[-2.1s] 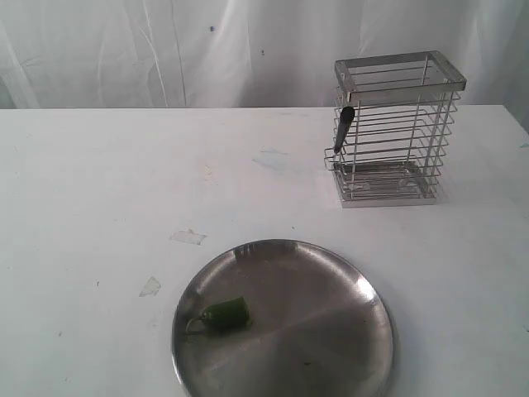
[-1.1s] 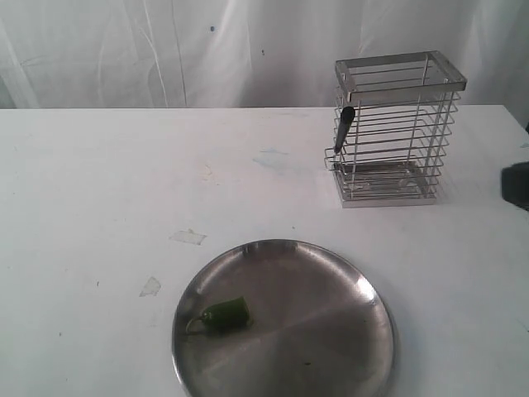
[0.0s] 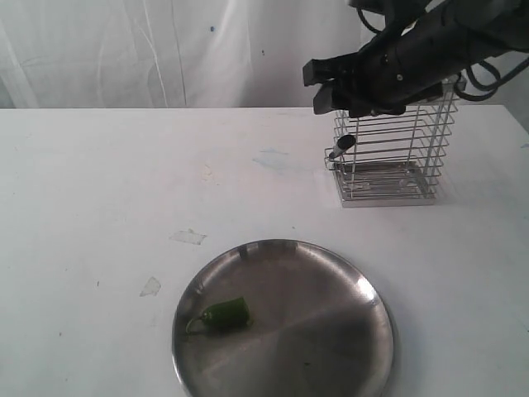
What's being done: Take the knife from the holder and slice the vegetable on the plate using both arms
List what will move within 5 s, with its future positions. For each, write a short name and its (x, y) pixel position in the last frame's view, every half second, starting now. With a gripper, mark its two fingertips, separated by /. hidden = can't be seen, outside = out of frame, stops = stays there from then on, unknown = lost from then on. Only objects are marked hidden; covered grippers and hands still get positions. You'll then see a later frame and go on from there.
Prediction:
black knife: (338, 150) (338, 150) (338, 150) (338, 150) (338, 150) (339, 151) (337, 151) (336, 132) (354, 112) (379, 98) (382, 223)
wire knife holder: (393, 130) (393, 130) (393, 130) (393, 130) (393, 130) (393, 130) (371, 124) (355, 119) stops
robot's right gripper: (309, 115)/(341, 119) (321, 127)/(356, 133) (311, 144)/(343, 165) (317, 129)/(347, 151) (315, 144)/(344, 164) (319, 145)/(346, 164) (330, 152)/(342, 159) (331, 124)/(345, 126) (348, 99)/(363, 98) (388, 87)/(406, 85) (390, 230)/(405, 220)

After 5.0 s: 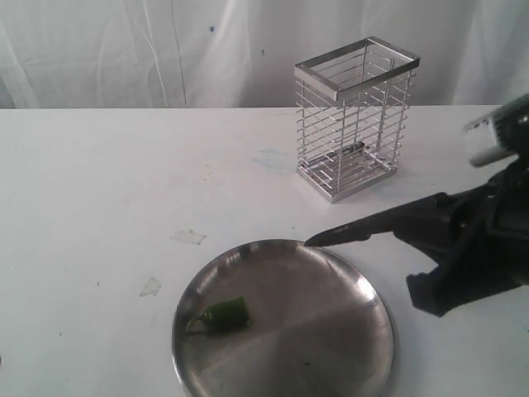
black knife: (382, 223) (347, 294) (335, 294) (322, 293) (310, 293) (312, 277) (319, 294) (318, 298) (318, 303) stops
green cucumber with stem: (224, 315) (224, 315) (224, 315) (224, 315) (224, 315) (224, 315) (224, 315) (224, 315) (224, 315) (224, 315) (242, 314)
robot's left gripper: outside/(3, 354) outside/(3, 354) outside/(3, 354) outside/(3, 354) outside/(2, 353) outside/(2, 353) outside (57, 314)/(81, 350) (177, 287)/(197, 330) (203, 281)/(216, 324) (218, 304)/(227, 329)
robot's right gripper: (390, 230)/(405, 220) (361, 315)/(372, 300) (370, 376)/(379, 359) (364, 387)/(373, 371) (354, 358)/(365, 345) (352, 353)/(366, 343) (358, 377)/(373, 367) (359, 381)/(373, 372) stops

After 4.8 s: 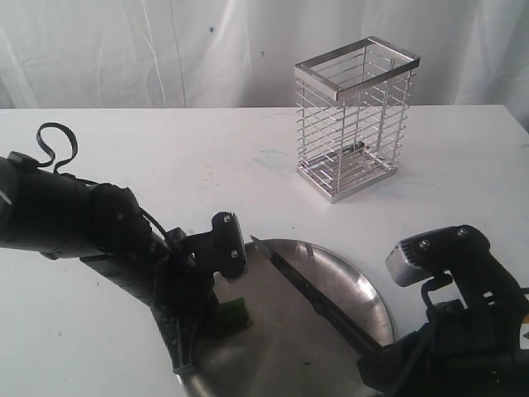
black knife: (318, 303) (325, 309) (338, 324) (350, 338) (346, 340) (340, 339) (333, 339) stops
round steel plate: (283, 326) (307, 334) stops
green cucumber with stem: (224, 315) (269, 313) (273, 316) (276, 320) (278, 321) (278, 321) (277, 319) (277, 318) stops
robot's left gripper: (207, 299)/(216, 327) (248, 300)/(263, 322) (246, 325)/(265, 342) (251, 315)/(277, 331) (252, 285)/(286, 305) (254, 259)/(288, 279) (254, 257)/(288, 276) (251, 257)/(286, 273) (258, 256)/(293, 271) (261, 257)/(296, 271) (267, 278)/(301, 294)
robot's right gripper: (359, 384)/(374, 374) (367, 390)/(381, 379) (388, 392)/(403, 382) outside outside outside outside outside outside outside outside

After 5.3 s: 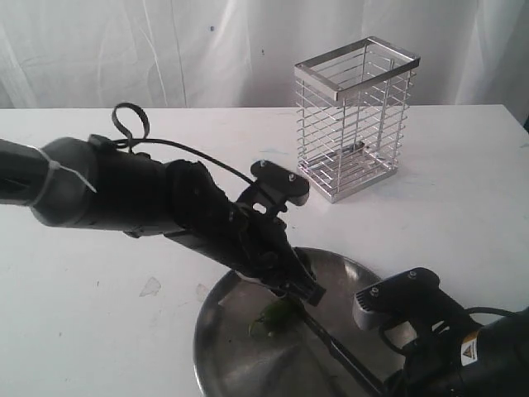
black knife: (331, 345) (331, 342) (333, 344) (334, 345) (335, 347) (336, 348) (335, 347) (336, 347) (334, 349) (330, 345) (328, 333)
green cucumber with stem: (280, 313) (282, 311) (283, 312) (284, 312) (285, 313) (288, 311) (286, 311) (286, 309) (280, 307) (273, 305) (273, 323)
small cucumber slice: hidden hidden hidden hidden hidden hidden hidden (303, 299) (299, 299) (296, 297) (294, 292)
robot's left gripper: (273, 261)/(308, 278) (273, 256)/(307, 277) (271, 274)/(303, 296) (277, 276)/(310, 298) (281, 253)/(314, 276) (277, 278)/(309, 301) (273, 269)/(304, 298) (271, 291)/(291, 309) (263, 290)/(285, 305) (250, 288)/(272, 300) (246, 314)/(269, 328)

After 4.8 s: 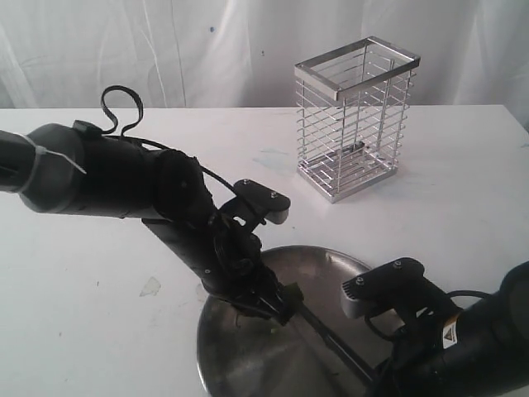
black knife: (327, 337) (330, 327) (333, 330) (337, 333) (330, 353) (322, 366) (322, 367) (322, 368) (322, 367) (322, 364) (319, 363)
round steel plate: (311, 333) (322, 334) stops
green cucumber with stem: (269, 304) (278, 352) stops
robot's left gripper: (249, 292)/(272, 304) (268, 330)/(297, 353) (272, 300)/(312, 333) (231, 282)/(265, 318) (218, 260)/(254, 291) (223, 257)/(262, 285) (225, 256)/(264, 283) (226, 256)/(265, 282) (227, 255)/(267, 281) (227, 256)/(266, 282) (226, 259)/(266, 285)
robot's right gripper: outside outside/(380, 394) outside outside outside outside outside outside outside outside outside

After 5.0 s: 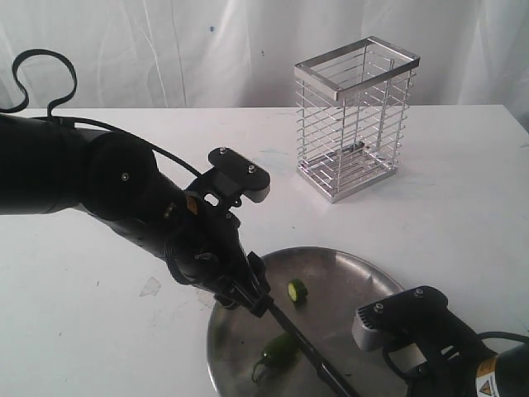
black knife: (319, 363) (319, 364) (317, 365) (315, 364) (313, 363) (315, 363) (314, 363) (315, 365) (314, 371) (311, 379) (310, 379)
robot's left gripper: (226, 259)/(266, 285) (226, 260)/(266, 285) (225, 264)/(265, 290) (225, 265)/(265, 290) (229, 267)/(270, 290) (239, 271)/(280, 297) (243, 259)/(284, 284) (250, 271)/(290, 296) (249, 278)/(288, 303) (249, 280)/(286, 305) (254, 250)/(293, 276)

